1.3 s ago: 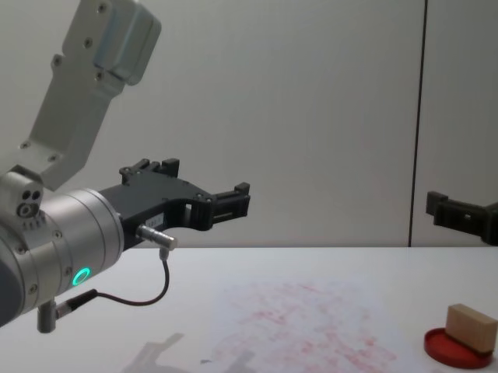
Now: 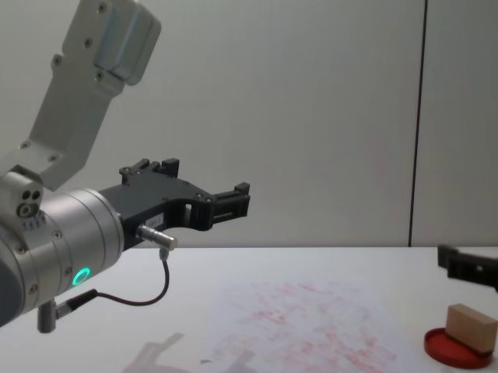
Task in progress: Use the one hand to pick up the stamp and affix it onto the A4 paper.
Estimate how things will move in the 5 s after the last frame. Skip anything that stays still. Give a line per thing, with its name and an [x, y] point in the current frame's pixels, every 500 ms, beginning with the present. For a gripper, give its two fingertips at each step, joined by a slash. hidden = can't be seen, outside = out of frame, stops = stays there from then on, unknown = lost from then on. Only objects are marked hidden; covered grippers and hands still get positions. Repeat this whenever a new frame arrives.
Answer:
wooden block stamp: [472, 329] [472, 329] [472, 329] [470, 329] [458, 322] [431, 302] [384, 309] [355, 338] [348, 356] [346, 369] [348, 371]
right gripper: [444, 256]/[496, 241] [448, 294]/[496, 277] [451, 319]/[496, 305] [457, 324]/[487, 315] [453, 313]/[471, 307] [427, 294]/[445, 287] [380, 301]/[398, 293] [351, 331]/[368, 321] [344, 351]/[361, 341] [342, 368]/[359, 357] [344, 370]/[362, 360]

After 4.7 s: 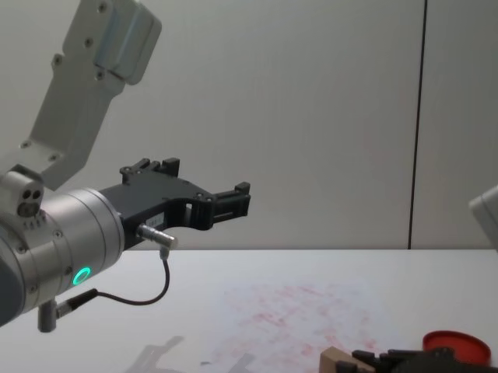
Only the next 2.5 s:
wooden block stamp: [346, 371] [356, 355] [392, 295] [416, 306] [440, 317] [459, 326]
right gripper: [342, 371]/[359, 361] [353, 353]/[371, 343] [390, 290]/[408, 283] [413, 301]/[431, 294] [437, 313]/[454, 305] [456, 322]/[472, 314]

